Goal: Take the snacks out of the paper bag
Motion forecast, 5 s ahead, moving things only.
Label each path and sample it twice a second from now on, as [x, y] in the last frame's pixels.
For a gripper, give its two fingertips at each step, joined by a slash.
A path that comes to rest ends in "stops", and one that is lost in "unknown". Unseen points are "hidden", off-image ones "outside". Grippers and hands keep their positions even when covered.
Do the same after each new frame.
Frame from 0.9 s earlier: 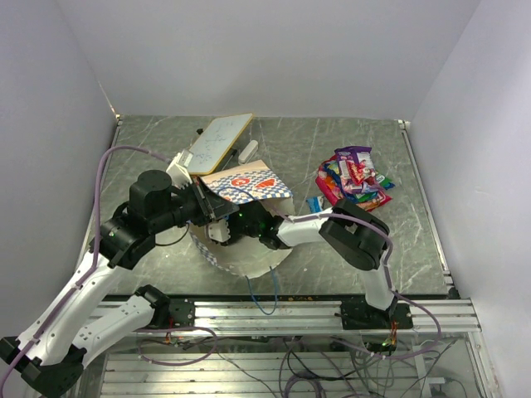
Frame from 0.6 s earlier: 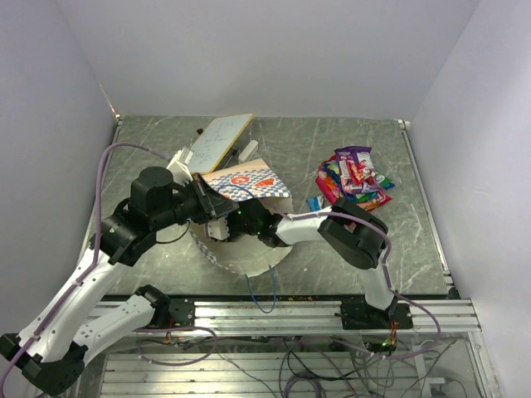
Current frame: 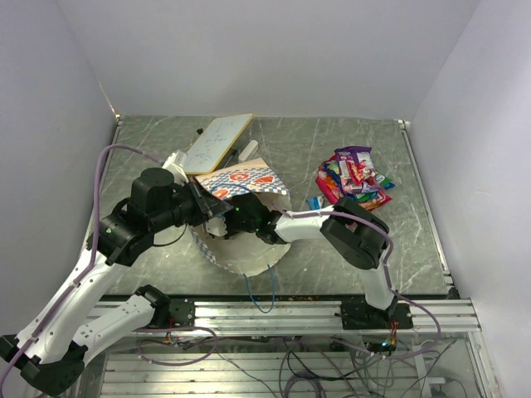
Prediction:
checkered paper bag: [241, 217] [243, 218] [245, 219] [249, 224] [251, 227] [251, 225] [241, 224] [246, 217] [249, 217] [250, 225] [257, 232]
purple and pink snack packet: hidden hidden hidden [248, 230] [250, 231] [248, 229] [256, 208] [262, 184] [304, 169] [341, 178] [344, 198]
robot's left gripper: [229, 206]/[229, 206] [225, 202]/[225, 202] [225, 199]/[225, 199] [226, 196]/[226, 196] [224, 201]/[224, 201] [221, 204]/[221, 204] [214, 200]/[214, 200] [212, 199]/[212, 199] [222, 189]/[222, 189] [250, 161]/[250, 161] [237, 165]/[237, 165]
robot's right gripper: [219, 218]/[219, 217] [223, 218]/[223, 216] [227, 222]/[227, 220] [229, 224]/[229, 223] [242, 227]/[242, 225] [238, 223]/[238, 221] [250, 197]/[251, 195] [264, 166]/[265, 164] [301, 127]/[303, 126] [347, 168]/[349, 167] [345, 172]/[347, 171]

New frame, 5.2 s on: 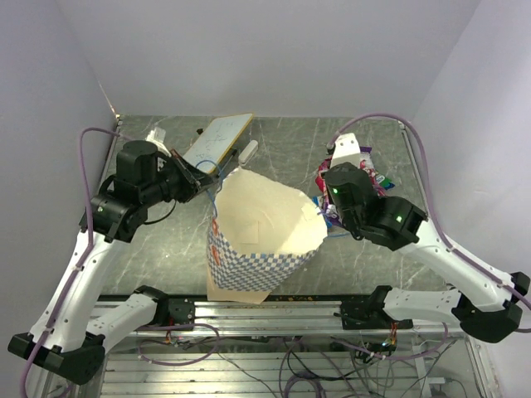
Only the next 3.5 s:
checkered paper bag: [261, 235] [247, 235] [234, 235] [226, 233] stops
purple and pink snack packet: [340, 206] [340, 209] [338, 213] [331, 223] [323, 227] [319, 230] stops
small red snack packet: [358, 172] [358, 172] [357, 182] [354, 232] [355, 244] stops
purple and white snack packet: [356, 169] [358, 168] [360, 169] [359, 176] [358, 178] [359, 180] stops
robot's left gripper: [216, 179]/[216, 179] [191, 202]/[191, 202] [178, 188]/[178, 188] [172, 178]/[173, 177] [155, 181]/[179, 166] [142, 177]/[170, 157] [119, 141]/[145, 129] [107, 140]/[134, 131]
robot's right gripper: [336, 175]/[338, 174] [341, 146]/[343, 146] [335, 186]/[336, 186] [322, 197]/[324, 197] [312, 212]/[315, 211] [297, 197]/[327, 187] [363, 130]/[403, 128] [405, 121]/[441, 125]

